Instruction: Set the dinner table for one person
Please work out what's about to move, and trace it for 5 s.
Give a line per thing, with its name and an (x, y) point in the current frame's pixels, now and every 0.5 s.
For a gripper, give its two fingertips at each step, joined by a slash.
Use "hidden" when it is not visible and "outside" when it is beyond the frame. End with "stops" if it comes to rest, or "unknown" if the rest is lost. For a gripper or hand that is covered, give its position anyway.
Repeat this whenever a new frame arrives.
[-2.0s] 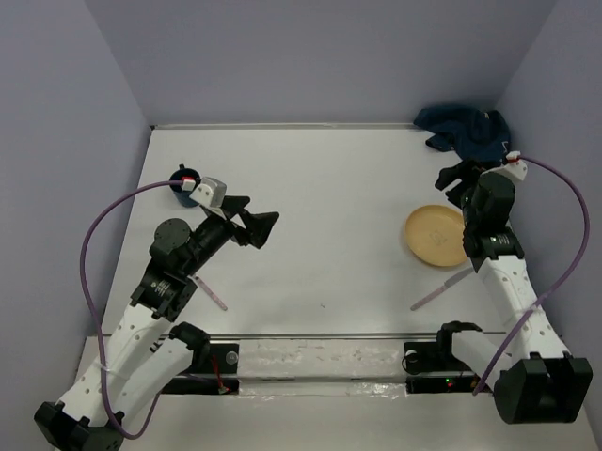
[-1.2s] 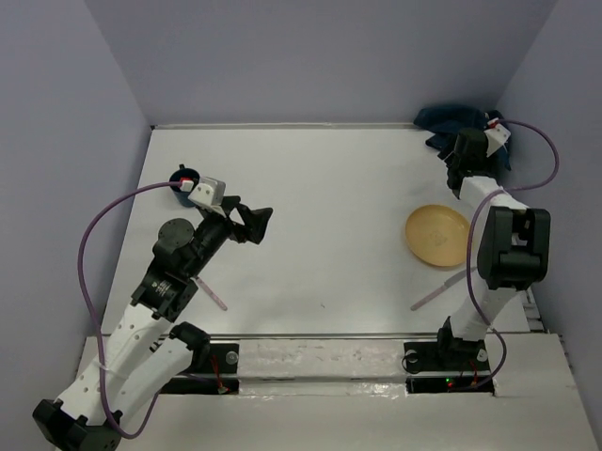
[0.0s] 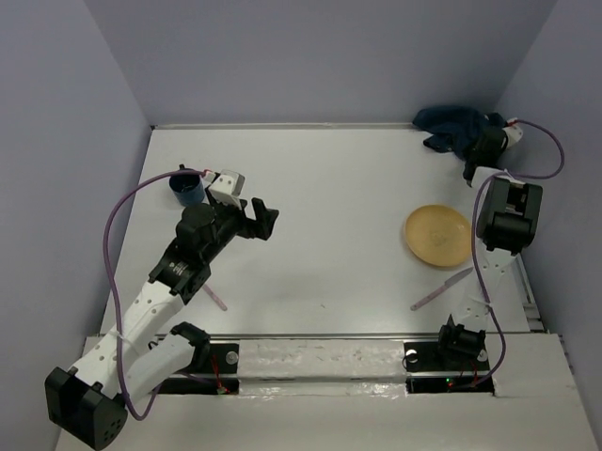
dark blue whale placemat: (461, 132) (371, 97) (316, 171) (300, 198) (305, 199) (307, 200) stops
robot's left gripper: (247, 201)/(277, 211) (231, 196)/(262, 201) (214, 196)/(245, 191) (226, 236)/(250, 226) (209, 244)/(228, 231) (216, 247)/(230, 239) (227, 238)/(227, 238) (225, 247)/(225, 247) (225, 253)/(225, 253) (215, 228)/(225, 223) (234, 200)/(261, 203)
robot's right gripper: (470, 144)/(470, 144) (389, 40)/(389, 40) (319, 208)/(320, 208) (340, 210)/(356, 209) (368, 223)/(390, 225) (368, 235)/(385, 237) (360, 235)/(376, 236) (368, 231)/(390, 235) (380, 242)/(392, 245) (380, 239)/(398, 244) (403, 228)/(414, 231)

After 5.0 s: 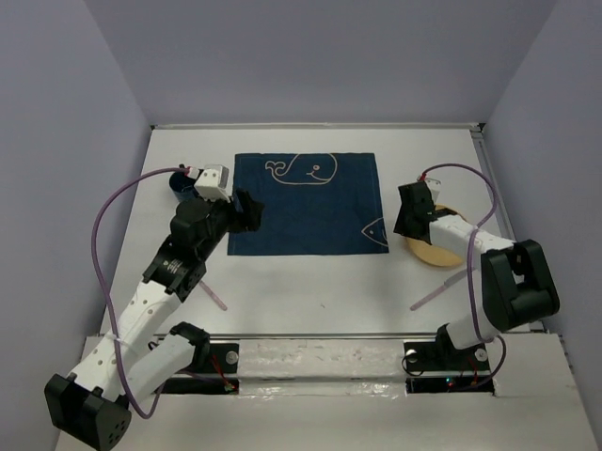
yellow plate: (438, 235) (423, 215) (339, 193) (310, 192) stops
dark blue mug: (186, 186) (186, 186) (186, 186) (186, 186) (186, 186) (186, 186) (187, 186) (188, 186) (194, 186) (212, 188) (276, 203)
robot's left gripper: (234, 200)/(261, 203) (232, 197)/(264, 204) (197, 196)/(232, 194) (194, 197)/(230, 193) (194, 197)/(229, 193) (189, 200)/(222, 191) (172, 211)/(194, 191) (166, 201)/(183, 182) (172, 188)/(172, 188) (201, 175)/(201, 175) (257, 199)/(257, 199)
robot's right gripper: (403, 228)/(414, 231) (405, 215)/(405, 215) (303, 189)/(303, 189) (286, 207)/(286, 207) (286, 215)/(296, 205) (296, 206)/(309, 199) (338, 195)/(352, 191) (328, 223)/(340, 219) (327, 224)/(338, 219) (300, 206)/(319, 199) (296, 195)/(318, 188)

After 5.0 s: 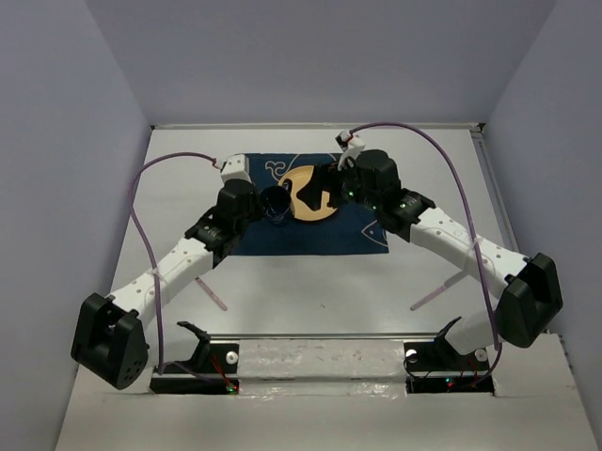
dark blue mug: (277, 203) (290, 213) (290, 216) (323, 191) (358, 151) (362, 156) stops
robot's left gripper: (257, 199)/(257, 199) (271, 206)/(271, 206) (273, 211)/(273, 211) (257, 196)/(290, 195) (210, 197)/(244, 196) (208, 202)/(244, 204) (211, 201)/(247, 203) stops
robot's right gripper: (296, 195)/(318, 188) (297, 210)/(314, 206) (302, 213)/(306, 212) (338, 179)/(338, 179) (373, 144)/(373, 144) (379, 149)/(379, 149) (379, 149)/(379, 149) (376, 150)/(379, 151) (362, 150)/(371, 152) (336, 197)/(344, 198) (336, 197)/(337, 197)

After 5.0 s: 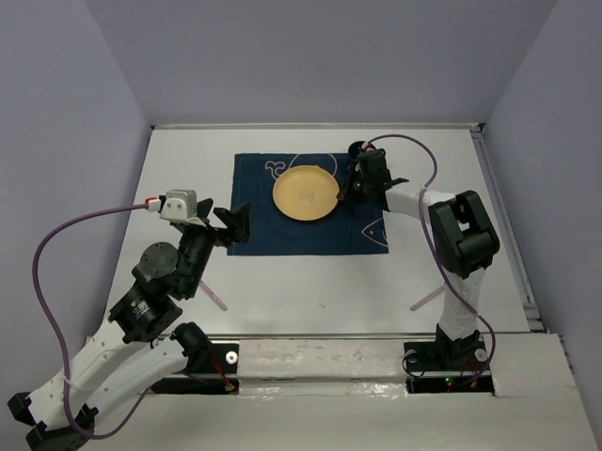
yellow plate: (306, 193) (299, 199) (296, 207) stops
pink-handled fork: (201, 282) (201, 282) (201, 282) (201, 282) (201, 282) (201, 282) (201, 282) (217, 267) (247, 247) (298, 219) (333, 197)
robot's left gripper: (213, 198)/(249, 201) (213, 198)/(249, 201) (213, 196)/(248, 199) (214, 196)/(249, 199) (193, 196)/(230, 192) (146, 199)/(184, 184) (147, 200)/(185, 186) (154, 207)/(192, 194) (158, 207)/(195, 198) (177, 205)/(214, 202) (179, 205)/(215, 202)
robot's right gripper: (336, 197)/(337, 197) (331, 200)/(331, 200) (328, 206)/(328, 206) (327, 205)/(336, 207) (252, 239)/(260, 234) (212, 303)/(219, 289) (208, 295)/(213, 285) (216, 280)/(216, 280) (252, 229)/(252, 229) (323, 209)/(323, 209) (340, 206)/(341, 206)

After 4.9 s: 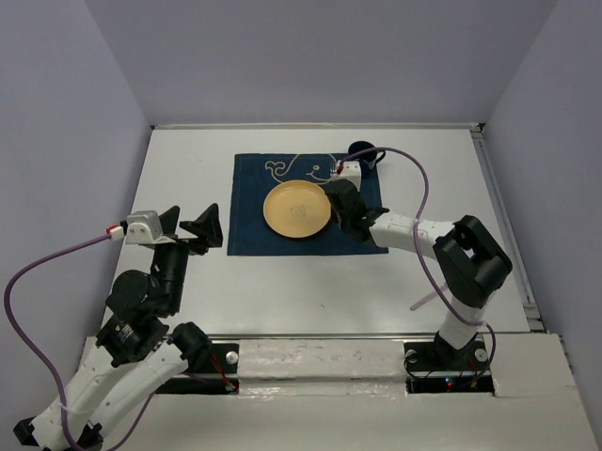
pink-handled fork: (340, 196) (304, 200) (268, 204) (258, 206) (255, 208) stops
pink-handled knife: (444, 288) (444, 288) (444, 288) (444, 288) (444, 288) (444, 288) (444, 288) (444, 288) (444, 288) (444, 290) (417, 270)
robot's left gripper: (178, 205)/(215, 203) (181, 205)/(217, 202) (183, 204)/(219, 203) (179, 206)/(213, 206) (179, 207)/(213, 207) (178, 207)/(212, 207) (212, 199)/(247, 203) (330, 243)/(355, 260) (402, 281)/(420, 305) (412, 288)/(426, 312) (413, 295)/(413, 295)
robot's right gripper: (339, 205)/(339, 205) (329, 199)/(330, 199) (264, 209)/(264, 209) (255, 214)/(256, 214) (253, 219)/(253, 219) (246, 216)/(254, 217) (272, 209)/(278, 209) (408, 171)/(413, 173) (429, 178)/(435, 179) (430, 180)/(436, 182) (425, 181)/(431, 183)

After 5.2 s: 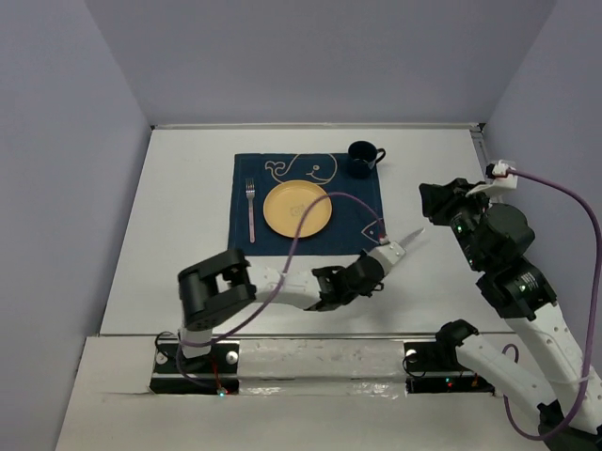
pink-handled knife: (392, 252) (353, 188) (345, 177) (350, 181) (352, 187) (350, 188) (350, 185) (354, 192) (349, 197) (343, 199) (342, 199)
robot's left gripper: (376, 271)/(376, 271) (339, 220)/(339, 220) (330, 213)/(330, 213) (335, 218)/(335, 218) (334, 223)/(334, 223) (334, 228)/(334, 228) (300, 219)/(316, 226) (246, 202)/(275, 211) (238, 209)/(271, 221) stops
robot's right gripper: (421, 182)/(429, 183) (356, 212)/(372, 205) (336, 221)/(343, 210) (337, 223)/(342, 209) (337, 219)/(341, 206) (337, 212)/(338, 211) (338, 187)/(338, 187) (353, 208)/(354, 208) (349, 212)/(349, 212) (344, 212)/(344, 212) (341, 213)/(346, 213)

